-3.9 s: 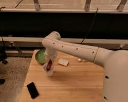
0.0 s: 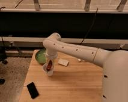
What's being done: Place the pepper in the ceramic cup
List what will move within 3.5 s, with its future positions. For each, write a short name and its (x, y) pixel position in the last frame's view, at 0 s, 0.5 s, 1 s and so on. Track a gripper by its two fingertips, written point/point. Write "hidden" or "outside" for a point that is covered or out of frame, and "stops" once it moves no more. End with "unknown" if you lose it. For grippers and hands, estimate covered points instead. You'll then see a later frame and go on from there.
dark red pepper: (49, 66) (49, 66) (49, 66) (47, 67) (46, 69) (47, 69) (47, 70) (48, 70)
robot's right gripper: (51, 64)/(50, 64) (51, 64)/(50, 64) (51, 64)/(50, 64) (52, 65)/(48, 65) (51, 67)/(42, 67) (55, 65)/(40, 66) (56, 64)/(41, 64) (57, 61)/(42, 61)

